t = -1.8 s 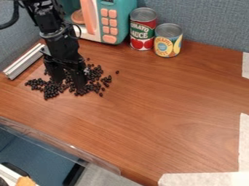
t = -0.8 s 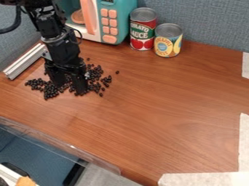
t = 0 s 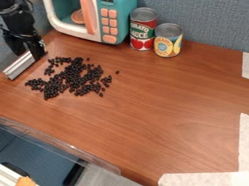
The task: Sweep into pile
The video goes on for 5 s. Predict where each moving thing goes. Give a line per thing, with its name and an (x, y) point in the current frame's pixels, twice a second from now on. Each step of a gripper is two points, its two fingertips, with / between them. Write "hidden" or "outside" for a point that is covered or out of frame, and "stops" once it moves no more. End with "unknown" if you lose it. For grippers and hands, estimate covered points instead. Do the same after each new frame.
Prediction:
silver aluminum bar: (25, 61) (25, 61) (25, 61) (24, 61) (24, 61) (31, 65) (47, 69) (68, 77) (80, 82) (65, 58) (41, 45)
black beans: (71, 78) (71, 78) (71, 78) (71, 78) (71, 78) (71, 78) (73, 79) (83, 84) (93, 89) stops
black robot gripper: (19, 54)/(39, 59) (11, 53)/(31, 59) (8, 55)/(28, 61) (14, 62)/(28, 67) (17, 64)/(26, 68) (23, 68)/(33, 72) (39, 72)/(49, 77) (60, 80)/(71, 84) (72, 85)/(83, 91) (57, 60)/(67, 64) (33, 48)/(44, 52)

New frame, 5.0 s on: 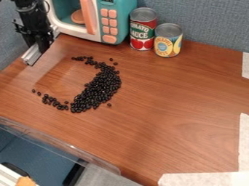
silver aluminum bar: (41, 45) (47, 51) (54, 58) (77, 62) (96, 70) (105, 68) (81, 49) (41, 51) (27, 73) (32, 89) (45, 98)
black beans: (93, 89) (93, 89) (93, 89) (94, 89) (96, 90) (99, 92) stops
black robot gripper: (33, 48)/(44, 52) (40, 54)/(49, 58) (46, 60)/(55, 65) (70, 63)/(78, 69) (89, 70)/(97, 78) (97, 69)/(104, 76) (73, 50)/(81, 57) (33, 53)/(42, 59) (19, 75)/(29, 81) (23, 93)/(36, 96) (37, 104)/(50, 105)

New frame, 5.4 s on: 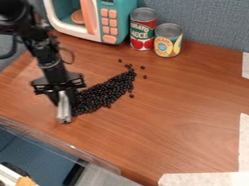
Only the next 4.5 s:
silver aluminum bar: (64, 98) (81, 95) (85, 87) (81, 74) (78, 71) (82, 75) (94, 79) (102, 84) (85, 75) (74, 73)
black beans: (102, 93) (109, 93) (113, 93) (116, 93) (116, 93) (116, 93) (117, 94) (119, 95) stops
black robot gripper: (58, 105)/(73, 104) (75, 104)/(90, 101) (79, 96)/(94, 93) (75, 82)/(90, 80) (70, 75)/(83, 78) (74, 77)/(83, 83) (86, 82)/(96, 87) (93, 86)/(104, 92) (77, 77)/(88, 83) (66, 76)/(76, 81)

